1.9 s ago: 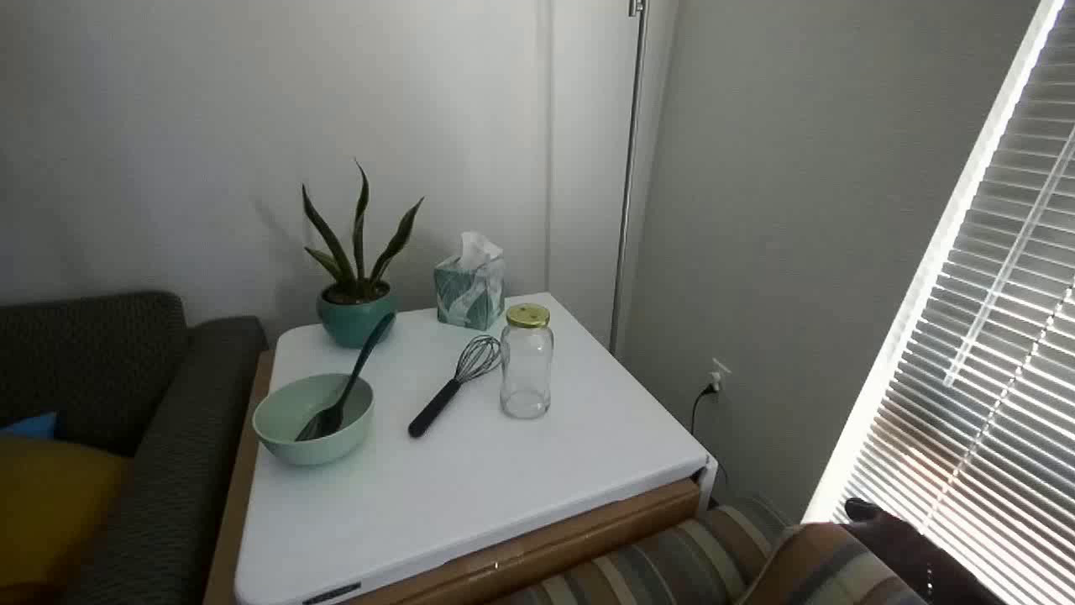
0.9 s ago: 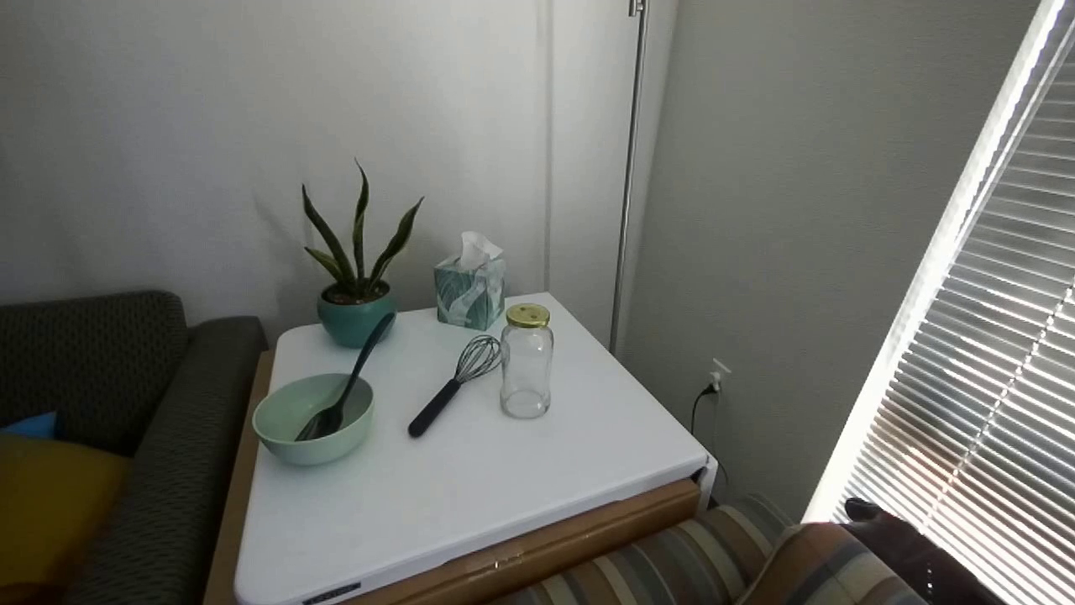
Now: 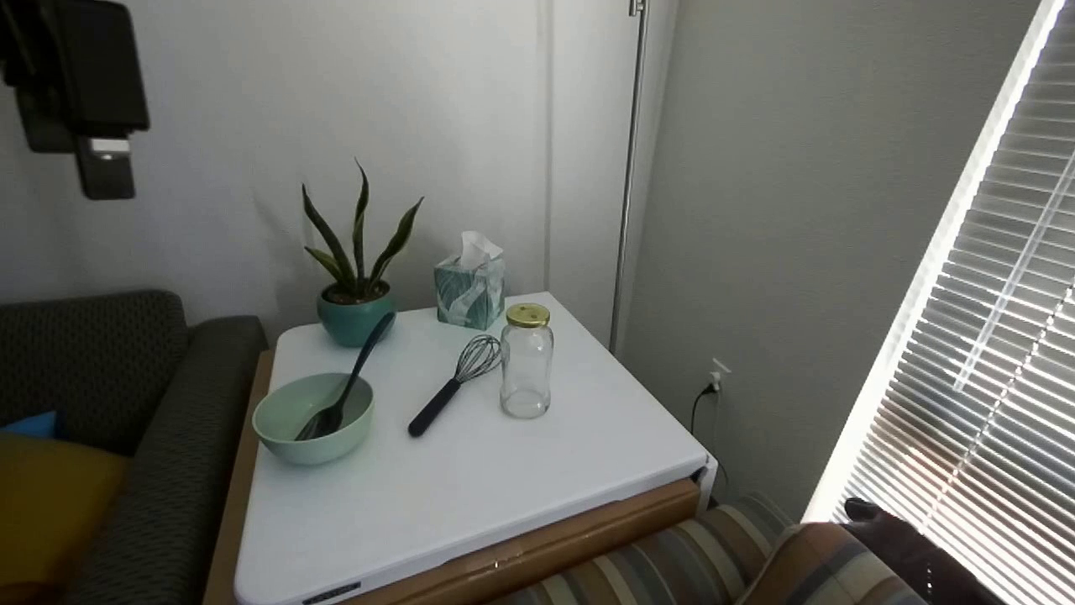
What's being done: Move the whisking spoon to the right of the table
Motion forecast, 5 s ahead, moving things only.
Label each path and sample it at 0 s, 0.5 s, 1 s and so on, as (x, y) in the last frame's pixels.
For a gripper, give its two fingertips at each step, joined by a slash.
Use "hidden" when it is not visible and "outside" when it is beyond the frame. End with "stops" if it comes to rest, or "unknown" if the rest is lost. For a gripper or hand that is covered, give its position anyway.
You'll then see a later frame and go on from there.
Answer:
gripper: (120, 193)/(64, 153) (172, 202)/(112, 170) (247, 194)/(176, 171) (284, 229)/(212, 208) (313, 224)/(245, 203) (428, 249)/(377, 224) (439, 337)/(416, 299) (381, 381)/(366, 340) (381, 377)/(364, 337) (417, 391)/(392, 351) (449, 381)/(414, 348)

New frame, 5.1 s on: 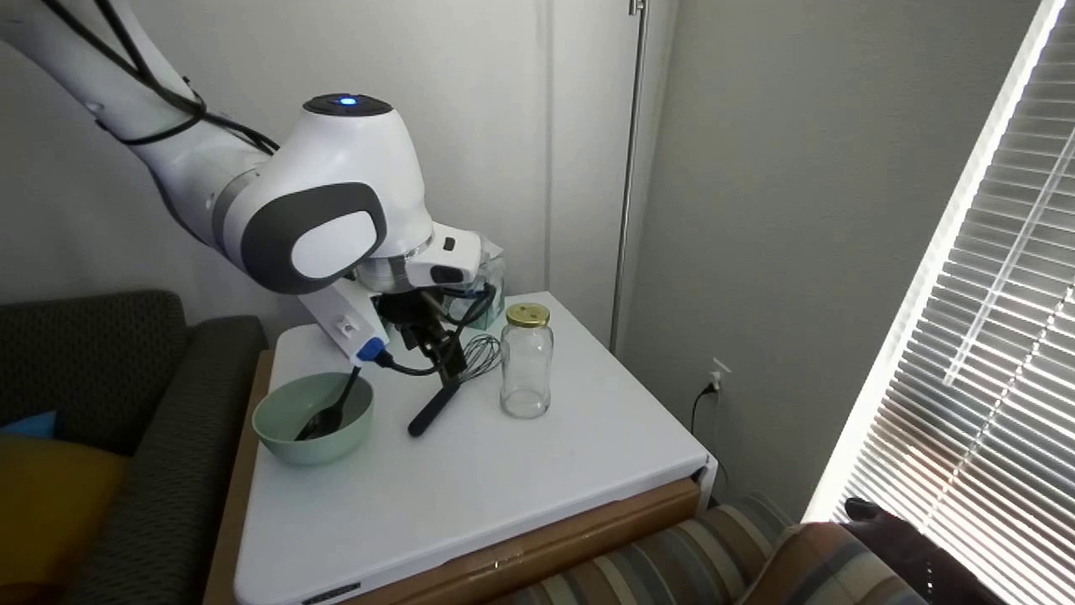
black wire whisk: (457, 383) (457, 383) (457, 383) (457, 383) (457, 383) (457, 383) (458, 383) (460, 383) (460, 383) (459, 361) (450, 327)
gripper: (451, 380)/(415, 347) (445, 391)/(408, 360) (440, 390)/(397, 371) (467, 377)/(423, 370) (468, 387)/(424, 380) (469, 389)/(426, 383) (468, 395)/(431, 390) (459, 396)/(444, 394) (457, 395)/(446, 394) (457, 375)/(445, 374) (449, 341)/(438, 341)

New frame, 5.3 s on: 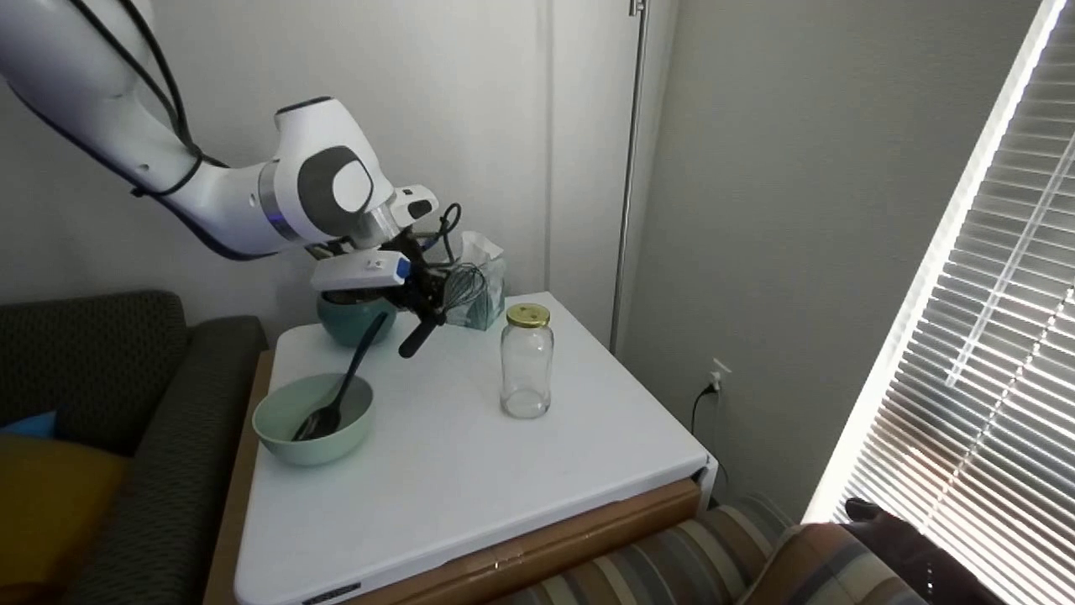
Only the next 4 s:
black wire whisk: (443, 308) (440, 257) (463, 267) (484, 349) (457, 428) (449, 456) stops
gripper: (441, 319)/(429, 320) (432, 262)/(420, 263) (451, 266)/(443, 263) (461, 368)/(459, 358) (434, 446)/(433, 432) (426, 478)/(422, 464) (440, 479)/(426, 447) (450, 418)/(423, 375) (420, 323)/(394, 289)

